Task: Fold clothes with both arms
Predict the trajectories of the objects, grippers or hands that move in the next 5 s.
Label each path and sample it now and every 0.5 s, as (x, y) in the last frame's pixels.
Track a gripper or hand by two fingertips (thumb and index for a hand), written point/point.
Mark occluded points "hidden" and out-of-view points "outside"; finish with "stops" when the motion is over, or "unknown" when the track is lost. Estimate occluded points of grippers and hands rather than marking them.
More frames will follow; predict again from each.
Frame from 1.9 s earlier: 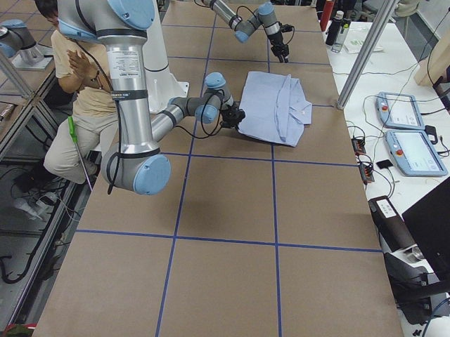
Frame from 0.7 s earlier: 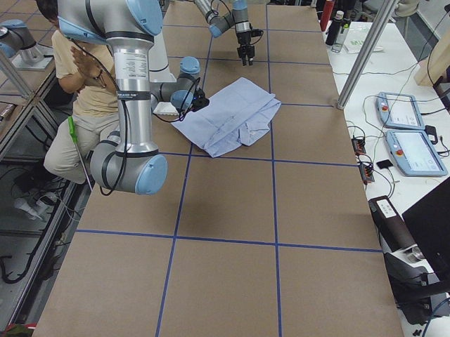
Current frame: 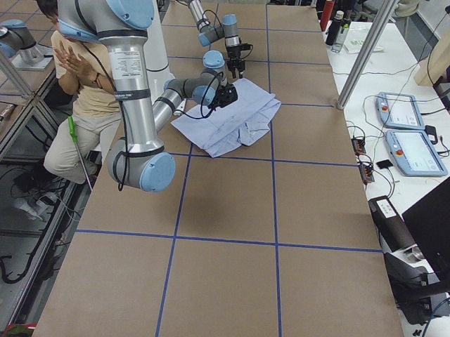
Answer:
light blue shirt: (229, 117) (229, 117) (239, 112) (251, 106) (259, 102) stops
hand on the left: (65, 53)/(55, 48) (74, 56)/(67, 51) (73, 58)/(66, 54) (72, 59)/(63, 57) (67, 63)/(58, 62) (59, 69)/(49, 71) (63, 71)/(53, 74) (66, 72)/(57, 77) (68, 74)/(59, 78) (70, 75)/(62, 80) (72, 76)/(63, 82)
hand on the right: (71, 48)/(57, 46) (80, 50)/(67, 48) (80, 52)/(66, 51) (78, 54)/(64, 54) (77, 56)/(62, 58) (77, 58)/(61, 62) (73, 61)/(59, 65) (70, 65)/(58, 67) (73, 67)/(61, 70) (76, 68)/(63, 72) (78, 70)/(65, 75)
robot's left gripper: (235, 79)/(241, 80) (237, 82)/(242, 82) (244, 80)/(244, 80) (267, 75)/(267, 76) (296, 75)/(296, 75) (302, 66)/(307, 67) (294, 52)/(299, 52) (290, 48)/(295, 48) stops
robot's right gripper: (231, 102)/(216, 110) (233, 102)/(218, 110) (234, 102)/(218, 110) (234, 102)/(219, 110) (236, 99)/(221, 108) (240, 90)/(225, 99) (226, 92)/(217, 103) (214, 95)/(216, 106) (215, 99)/(219, 109) (214, 105)/(219, 114) (215, 110)/(220, 118)

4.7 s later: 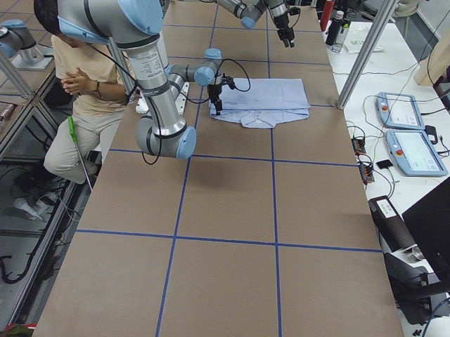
hand on the left: (71, 76)/(63, 81) (72, 77)/(64, 83) (74, 78)/(66, 84) (74, 79)/(67, 86) (73, 79)/(66, 86) (74, 82)/(69, 91) (78, 89)/(74, 100) (71, 81)/(65, 87) (62, 71)/(53, 71) (61, 70)/(52, 69) (64, 73)/(57, 74)
robot's left gripper: (288, 48)/(293, 48) (288, 48)/(293, 48) (288, 48)/(293, 48) (288, 46)/(293, 46) (286, 44)/(291, 44) (284, 43)/(289, 43) (284, 43)/(289, 43) (284, 43)/(289, 43) (283, 41)/(288, 41) stops
robot's right gripper: (213, 107)/(218, 116) (215, 113)/(220, 121) (212, 117)/(217, 126) (211, 111)/(216, 120) (219, 105)/(224, 114) (225, 110)/(230, 118) (230, 121)/(235, 129) (230, 127)/(236, 137) (240, 117)/(245, 126) (249, 114)/(254, 123) (259, 120)/(265, 129)

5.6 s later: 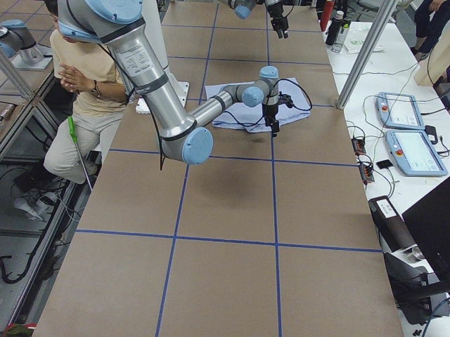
light blue shirt: (258, 105) (258, 105) (258, 105) (258, 105) (258, 105) (258, 105) (258, 105) (257, 105) (254, 106) (250, 106) (245, 106)
hand on the left: (68, 77)/(62, 81) (71, 80)/(67, 85) (71, 80)/(66, 86) (71, 80)/(65, 86) (71, 80)/(64, 86) (71, 75)/(64, 77) (72, 68)/(65, 66) (73, 63)/(66, 58) (75, 61)/(68, 57) stops
hand on the right: (72, 67)/(60, 65) (74, 60)/(61, 61) (75, 67)/(63, 70) (76, 76)/(65, 81) (77, 85)/(67, 91) (78, 76)/(67, 81) (78, 64)/(66, 66) (79, 55)/(66, 56) (81, 55)/(68, 56) stops
robot's left gripper: (281, 39)/(286, 39) (281, 38)/(286, 37) (279, 34)/(283, 33) (276, 33)/(280, 31) (275, 31)/(279, 29) (274, 31)/(278, 29) (274, 31)/(278, 29) (274, 31)/(278, 29) (271, 33)/(275, 31) (248, 54)/(253, 52) (219, 71)/(224, 71)
robot's right gripper: (268, 127)/(274, 137) (254, 113)/(253, 126) (238, 105)/(228, 116) (232, 113)/(219, 122) (225, 114)/(212, 123) (220, 117)/(206, 125) (216, 120)/(209, 125) (213, 121)/(213, 121) (211, 116)/(211, 116) (199, 109)/(199, 109) (193, 108)/(193, 108)

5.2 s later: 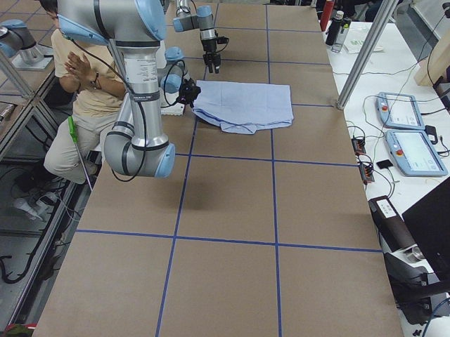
light blue shirt: (243, 106) (243, 106) (243, 106) (243, 106) (243, 106) (243, 106) (243, 105) (238, 104) (231, 102) (225, 101) (226, 102)
hand on the left: (75, 60)/(69, 55) (71, 62)/(65, 57) (71, 65)/(64, 60) (77, 69)/(72, 66) (82, 72)/(80, 68) (86, 74)/(87, 69) (79, 73)/(74, 68) (82, 72)/(77, 66) (86, 70)/(82, 63) (90, 68)/(88, 61) (79, 68)/(75, 62)
hand on the right: (83, 53)/(70, 53) (82, 56)/(67, 55) (82, 59)/(66, 58) (87, 62)/(73, 63) (93, 64)/(79, 66) (100, 67)/(86, 66) (90, 64)/(73, 65) (92, 63)/(77, 64) (95, 63)/(83, 61) (99, 62)/(89, 59) (88, 60)/(76, 61)
robot's left gripper: (212, 74)/(218, 74) (200, 78)/(205, 79) (194, 82)/(198, 84) (195, 84)/(197, 85) (197, 84)/(197, 84) (197, 83)/(197, 83) (196, 78)/(196, 78) (195, 68)/(195, 68) (193, 59)/(194, 59) (192, 52)/(192, 52) (193, 47)/(193, 47)
robot's right gripper: (193, 107)/(192, 107) (193, 108)/(193, 108) (193, 108)/(193, 109) (193, 109)/(193, 109) (193, 109)/(193, 109) (194, 109)/(193, 109) (196, 106)/(196, 107) (196, 97)/(196, 97) (190, 91)/(190, 91) (184, 86)/(183, 86) (190, 85)/(189, 85)

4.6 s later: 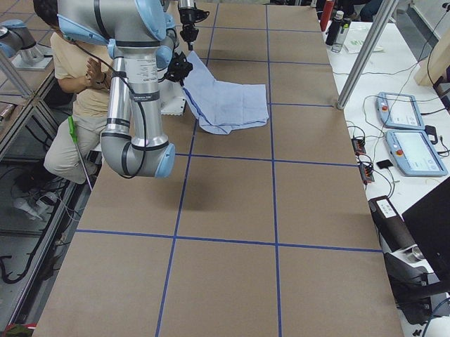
light blue shirt: (224, 100) (226, 103) (229, 105) (232, 106) (234, 106) stops
hand on the left: (91, 68)/(89, 60) (77, 68)/(72, 62) (69, 69)/(68, 65) (73, 72)/(81, 71) (74, 75)/(83, 80) (73, 75)/(82, 82) (72, 75)/(81, 84) (73, 78)/(81, 86) (74, 81)/(82, 88) (76, 84)/(83, 90) (83, 83)/(89, 88)
hand on the right: (99, 62)/(90, 59) (85, 60)/(73, 62) (80, 63)/(65, 67) (85, 71)/(71, 76) (86, 74)/(73, 82) (87, 79)/(76, 85) (89, 82)/(78, 87) (88, 81)/(76, 85) (87, 80)/(75, 83) (86, 79)/(74, 81) (91, 78)/(80, 81)
robot's left gripper: (192, 51)/(192, 51) (196, 47)/(196, 47) (214, 54)/(214, 54) (229, 61)/(229, 61) (241, 66)/(241, 66) (250, 71)/(250, 71) (257, 79)/(258, 79) (264, 74)/(270, 74) (267, 64)/(271, 65) (266, 40)/(266, 43) (267, 11)/(264, 15)
robot's right gripper: (183, 85)/(182, 86) (193, 86)/(193, 86) (213, 91)/(213, 91) (226, 96)/(226, 96) (237, 99)/(236, 100) (243, 103)/(243, 103) (258, 104)/(254, 107) (276, 100)/(264, 108) (280, 109)/(268, 119) (284, 135)/(276, 149) (281, 173)/(280, 193)

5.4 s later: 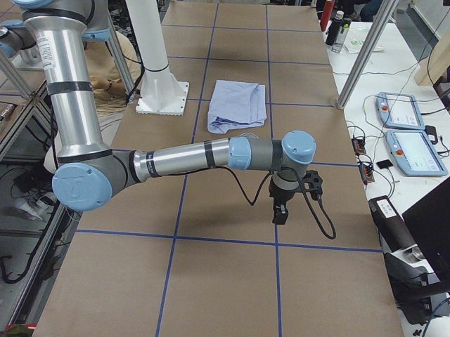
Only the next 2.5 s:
hand on the right: (95, 78)/(85, 81) (91, 76)/(82, 81) (90, 75)/(80, 79) (90, 72)/(79, 75) (88, 75)/(77, 80) (86, 78)/(76, 84)
robot's left gripper: outside/(262, 1) outside/(256, 0) outside outside outside outside
robot's right gripper: (273, 197)/(276, 221) (262, 202)/(264, 227) (261, 198)/(264, 223) (259, 193)/(262, 218) (260, 185)/(264, 209) (256, 184)/(260, 208)

